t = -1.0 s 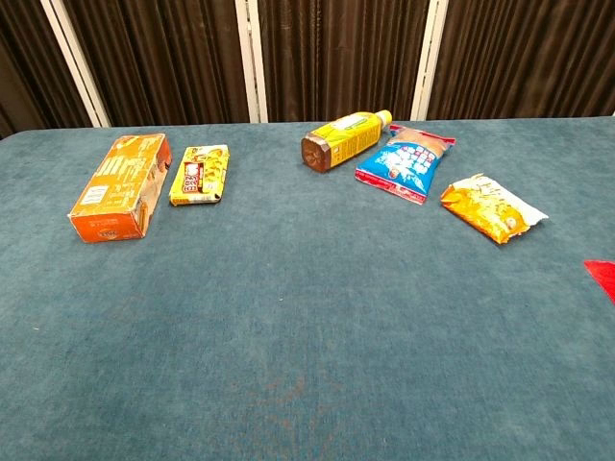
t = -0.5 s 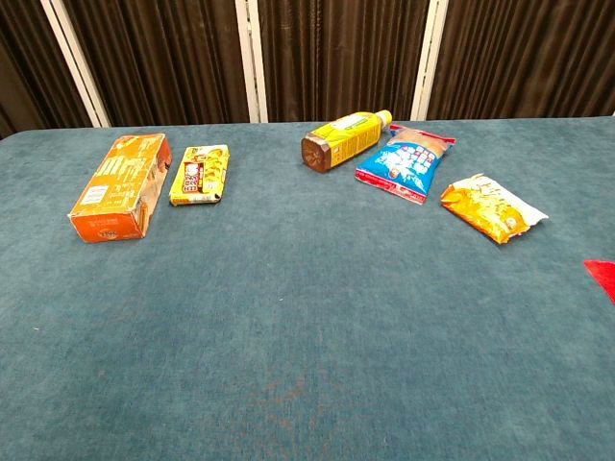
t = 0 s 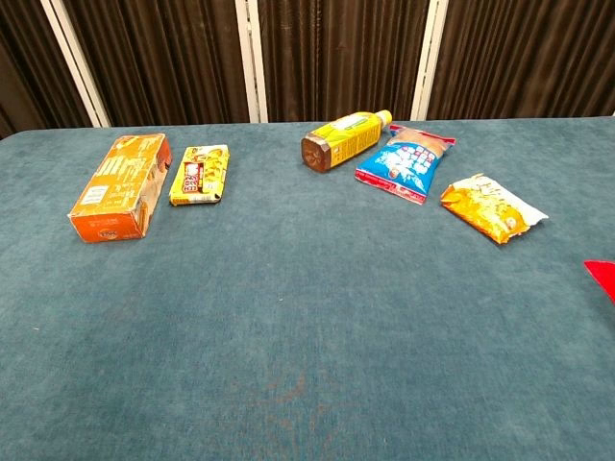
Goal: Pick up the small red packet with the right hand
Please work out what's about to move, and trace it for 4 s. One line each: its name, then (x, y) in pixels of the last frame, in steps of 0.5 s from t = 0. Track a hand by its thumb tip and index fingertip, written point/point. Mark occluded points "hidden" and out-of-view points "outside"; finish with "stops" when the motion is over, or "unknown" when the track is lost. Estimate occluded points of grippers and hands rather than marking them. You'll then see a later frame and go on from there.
small red packet: (605, 277) (605, 277) (605, 277) (605, 277) (605, 277) (605, 277) (604, 275) (587, 207) hidden
right robot hand: outside outside (613, 292)/(613, 283) (613, 299)/(613, 292) (613, 298)/(610, 290) (613, 305)/(612, 299) (613, 285)/(613, 277) (598, 206)/(595, 202) outside

